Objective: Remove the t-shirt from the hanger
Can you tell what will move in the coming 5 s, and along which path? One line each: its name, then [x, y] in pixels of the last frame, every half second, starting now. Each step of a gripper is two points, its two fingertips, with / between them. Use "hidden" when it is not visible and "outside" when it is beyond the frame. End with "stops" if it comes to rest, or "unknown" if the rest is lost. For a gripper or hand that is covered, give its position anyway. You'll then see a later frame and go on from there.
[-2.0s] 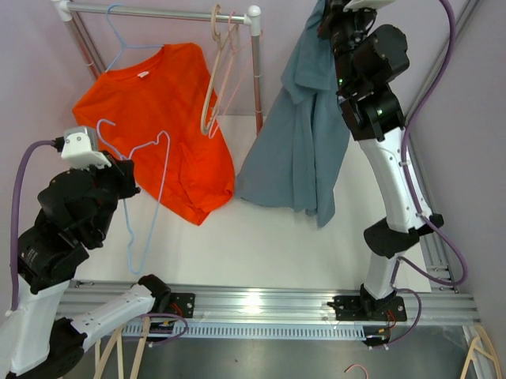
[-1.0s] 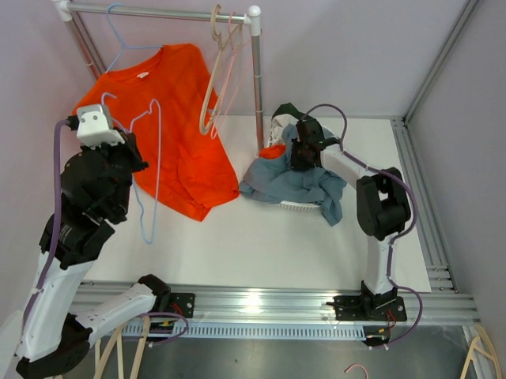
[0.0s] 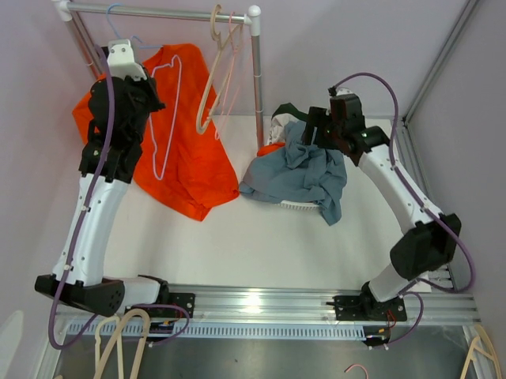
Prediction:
light blue wire hanger: [162, 109] [178, 85] [192, 70] [207, 83] [212, 76] [215, 71] [212, 70] [212, 72] stops
robot's left gripper: [154, 80]/[154, 80] [177, 51]/[177, 51] [195, 41]/[195, 41] [213, 49]/[215, 50] [156, 44]/[184, 49] [101, 44]/[132, 39] [103, 42]/[129, 37] [121, 46]/[129, 44] [128, 43]/[128, 43] [134, 30]/[134, 30] [125, 23]/[125, 23]
robot's right gripper: [303, 137]/[325, 140] [313, 140]/[336, 143] [315, 138]/[339, 141] [315, 140]/[338, 143] [309, 141]/[332, 143] [306, 142]/[328, 143] [301, 141]/[323, 143] [300, 140]/[322, 142] [300, 141]/[321, 142] [300, 142]/[321, 143] [296, 145]/[317, 145]

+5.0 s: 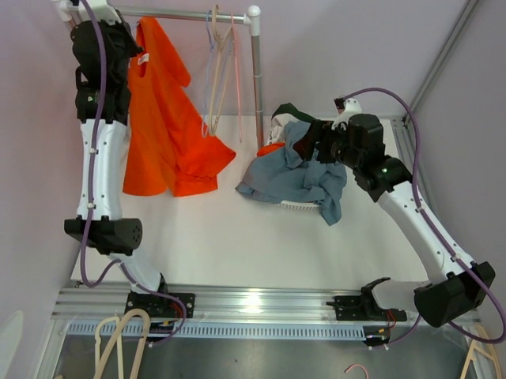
orange t-shirt: [168, 125] [183, 160] [197, 193] [192, 194] [195, 196] [199, 190] [199, 185] [204, 198] [199, 198] [205, 197] [211, 198]
light blue wire hanger: [136, 62] [150, 103] [163, 142] [166, 148] [168, 148] [179, 138] [180, 123] [170, 135] [176, 151] [190, 139] [182, 122]
robot's left gripper: [127, 25]/[127, 25] [143, 69]/[143, 69] [142, 99]/[142, 99] [146, 110]/[146, 110] [150, 108]/[150, 108] [159, 102]/[159, 102] [160, 90]/[160, 90] [159, 104]/[159, 104] [169, 128]/[169, 128] [178, 125]/[178, 125] [169, 91]/[169, 91]
robot's right gripper: [294, 145]/[316, 145] [246, 181]/[264, 166] [204, 213]/[217, 191] [184, 232]/[195, 206] [187, 212]/[187, 212] [225, 224]/[225, 224] [223, 233]/[223, 233] [229, 216]/[230, 216] [221, 178]/[221, 178] [233, 192]/[233, 192] [234, 226]/[234, 226]

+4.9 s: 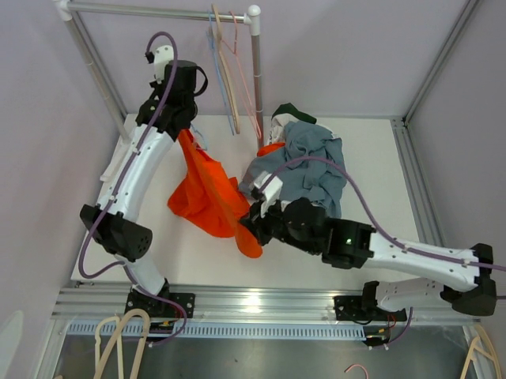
orange t-shirt: [212, 197] [207, 201] [208, 204] [209, 204] [213, 210] [226, 237] [262, 197] [290, 154] stops
light blue wire hanger: [183, 118] [176, 146] [140, 188] [121, 172] [112, 149] [139, 116] [149, 89] [158, 69] [168, 67] [187, 66] [197, 73]
robot's left gripper: [171, 98]/[171, 98] [173, 112]/[173, 112] [130, 148]/[130, 148] [109, 116]/[109, 116] [108, 85]/[108, 85] [139, 64]/[139, 64] [147, 45]/[147, 45] [152, 16]/[152, 16] [170, 23]/[170, 23] [196, 27]/[196, 27] [201, 41]/[203, 41]
robot's right gripper: [238, 218]/[238, 218] [221, 216]/[222, 216] [204, 187]/[204, 187] [194, 206]/[213, 194] [205, 217]/[225, 203] [228, 233]/[230, 231] [271, 178]/[274, 176] [301, 128]/[304, 127] [298, 150]/[301, 150] [297, 156]/[300, 156] [297, 156]/[300, 156]

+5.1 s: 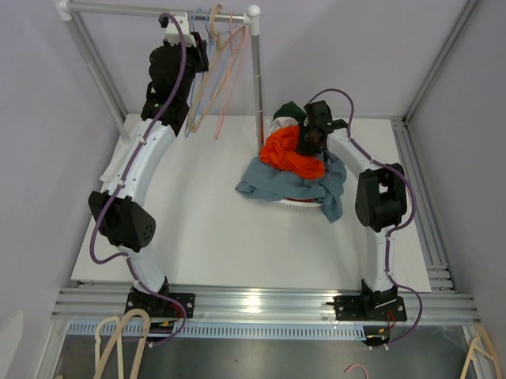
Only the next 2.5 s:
robot's left gripper: [197, 42]/[205, 42] [172, 22]/[206, 23] [126, 1]/outside [111, 23]/[154, 19] [135, 135]/[169, 131] [151, 190]/[179, 187]
robot's right gripper: [297, 155]/[300, 155] [295, 153]/[304, 154] [296, 141]/[308, 142] [297, 113]/[323, 115] [305, 161]/[335, 159] [334, 187]/[364, 186]

